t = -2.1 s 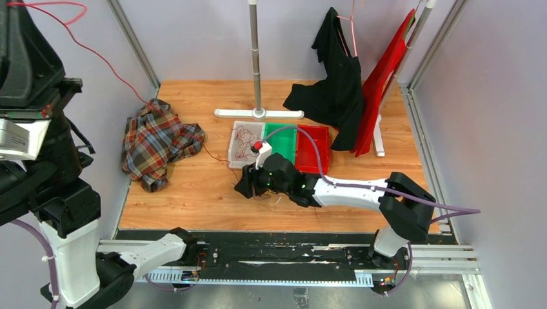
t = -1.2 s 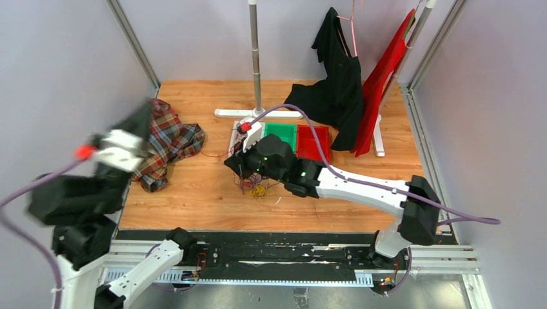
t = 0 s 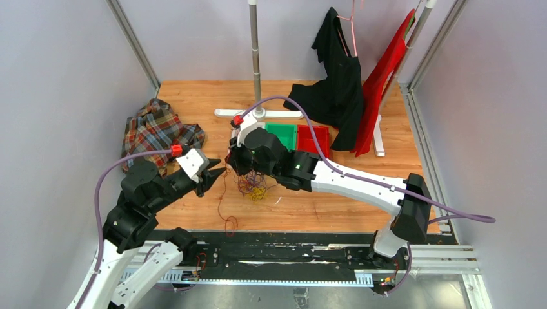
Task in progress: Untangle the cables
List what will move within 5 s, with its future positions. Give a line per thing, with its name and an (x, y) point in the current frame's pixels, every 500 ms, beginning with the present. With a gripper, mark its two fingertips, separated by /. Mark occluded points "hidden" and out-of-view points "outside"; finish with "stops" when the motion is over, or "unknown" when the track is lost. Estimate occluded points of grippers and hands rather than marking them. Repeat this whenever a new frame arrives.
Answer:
red cable: (227, 202) (229, 201) (229, 196) (224, 190) (214, 175) (212, 155) (199, 121) (166, 84) (160, 81) (199, 104) (233, 121)
purple cable: (254, 182) (254, 182) (254, 183) (254, 185) (252, 196) (255, 197) (259, 196) stops
purple cable: (250, 184) (250, 184) (251, 185) (252, 186) (249, 199) (254, 200) stops
yellow cable: (257, 193) (257, 193) (257, 193) (252, 194) (234, 203) (240, 204) (245, 203) stops
robot's left gripper: (222, 161)/(227, 166) (229, 164)/(237, 180) (223, 156)/(223, 156) (211, 153)/(211, 153) (193, 138)/(193, 138) (174, 99)/(174, 99) (187, 73)/(187, 73) (109, 11)/(109, 11) (101, 6)/(101, 6) (189, 50)/(189, 50) (222, 56)/(222, 56)
robot's right gripper: (226, 159)/(226, 159) (228, 159)/(229, 158) (229, 160)/(229, 160) (219, 170)/(223, 166) (234, 189)/(237, 187) (256, 204)/(258, 203) (271, 194)/(274, 193) (273, 200)/(281, 197) (273, 202)/(283, 197) (261, 194)/(272, 186) (260, 190)/(271, 181)

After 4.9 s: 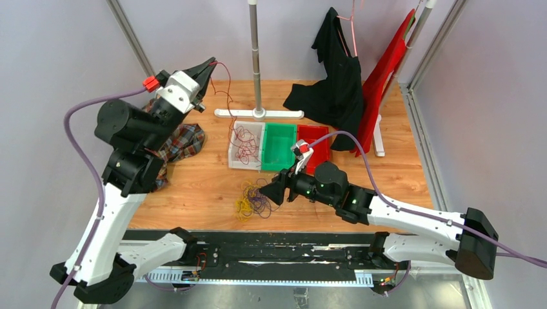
red cable: (232, 121) (234, 120) (240, 117) (243, 120) (245, 129) (245, 140) (243, 148) (242, 151) (242, 153) stops
robot's left gripper: (216, 59)/(216, 59) (231, 53)/(231, 53) (239, 54)/(239, 54) (229, 46)/(229, 46) (241, 59)/(241, 59) (245, 94)/(245, 94) (255, 112)/(255, 112) (254, 123)/(254, 123) (256, 131)/(256, 131) (248, 112)/(257, 130) (240, 127)/(248, 147)
robot's right gripper: (260, 189)/(271, 180) (270, 202)/(280, 195) (274, 202)/(285, 196) (275, 203)/(286, 197) (277, 202)/(288, 197) (278, 203)/(289, 197) (279, 202)/(290, 196) (283, 198)/(295, 194) (285, 196)/(297, 193) (286, 197)/(297, 193) (289, 208)/(299, 204)

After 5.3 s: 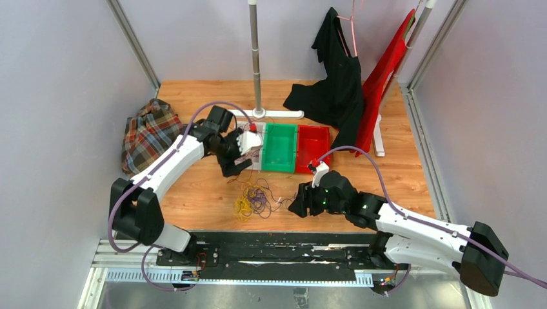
red cable: (247, 153) (249, 143) stops
purple cable: (268, 197) (268, 197) (269, 197) (269, 197) (268, 196) (263, 193) (261, 191) (260, 189) (258, 182) (256, 167) (253, 147)
robot's left gripper: (234, 154)/(239, 174) (232, 173)/(236, 189) (240, 156)/(240, 156) (245, 145)/(245, 145) (239, 121)/(249, 141) (247, 147)/(254, 168) (253, 158)/(260, 176) (265, 164)/(266, 167) (254, 144)/(254, 144) (245, 143)/(245, 143) (240, 129)/(240, 129)
robot's right gripper: (290, 208)/(300, 203) (289, 204)/(300, 199) (294, 202)/(301, 199) (294, 201)/(302, 199) (293, 201)/(300, 198) (267, 169)/(270, 167) (252, 162)/(253, 161) (248, 157)/(249, 156) (256, 183)/(260, 173) (272, 189)/(283, 176) (245, 170)/(258, 156)

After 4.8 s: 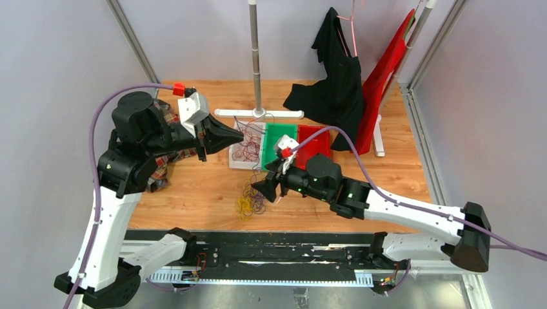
purple cable: (255, 158) (251, 135) (261, 114) (269, 87) (269, 61) (288, 76) (291, 85) (286, 109) (282, 130) (281, 142) (280, 149)
robot's left gripper: (244, 137)/(244, 137) (233, 115)/(233, 115) (224, 94)/(224, 94) (262, 71)/(262, 71) (276, 51)/(276, 51) (287, 53)/(287, 53) (299, 64)/(299, 64) (294, 88)/(294, 88) (284, 113)/(284, 113) (276, 134)/(276, 134) (272, 147)/(273, 148)
robot's right gripper: (252, 183)/(264, 166) (242, 171)/(254, 159) (257, 185)/(269, 176) (283, 175)/(298, 167) (300, 190)/(316, 184) (311, 187)/(327, 184) (315, 184)/(331, 180) (317, 185)/(333, 182) (317, 185)/(333, 182) (315, 186)/(331, 182) (314, 182)/(331, 179)

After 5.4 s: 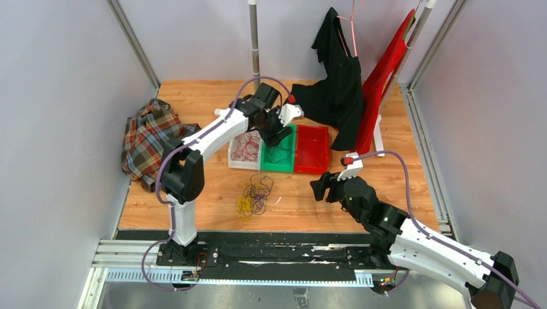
robot's left gripper: (272, 132)/(278, 145) (257, 143)/(266, 163) (249, 182)/(261, 193) (257, 178)/(261, 180) (262, 182)/(262, 182) (269, 167)/(269, 167) (266, 141)/(266, 141) (255, 126)/(255, 126) (250, 123)/(250, 123) (245, 112)/(245, 112) (244, 119)/(244, 119)
robot's right gripper: (312, 181)/(329, 178) (307, 180)/(323, 176) (306, 180)/(322, 176) (306, 181)/(321, 177) (304, 186)/(318, 181) (279, 188)/(294, 176) (255, 174)/(271, 160) (253, 178)/(267, 168) (247, 184)/(257, 177) (244, 192)/(257, 182) (250, 177)/(250, 177)

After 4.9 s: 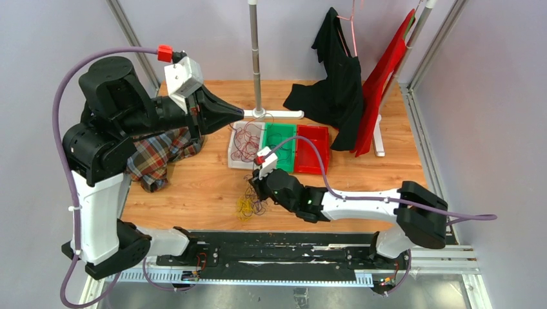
purple cable: (255, 189) (253, 189) (252, 188) (253, 186) (257, 186) (263, 195) (263, 188) (262, 178) (259, 166) (256, 154) (254, 139)
robot's left gripper: (244, 114)/(244, 114) (243, 120)/(243, 120) (236, 112)/(236, 112) (235, 113)/(235, 113) (238, 159)/(238, 160) (249, 172)/(250, 176) (259, 169)/(259, 169) (257, 141)/(257, 141) (258, 133)/(258, 134) (254, 120)/(255, 120) (254, 97)/(254, 97)
robot's right gripper: (249, 180)/(249, 179) (256, 173)/(266, 165) (247, 195)/(256, 183) (246, 180)/(246, 179) (249, 164)/(249, 164) (246, 166)/(247, 165) (245, 158)/(245, 157) (255, 163)/(268, 146) (246, 175)/(257, 160) (253, 178)/(256, 174) (266, 199)/(271, 195)

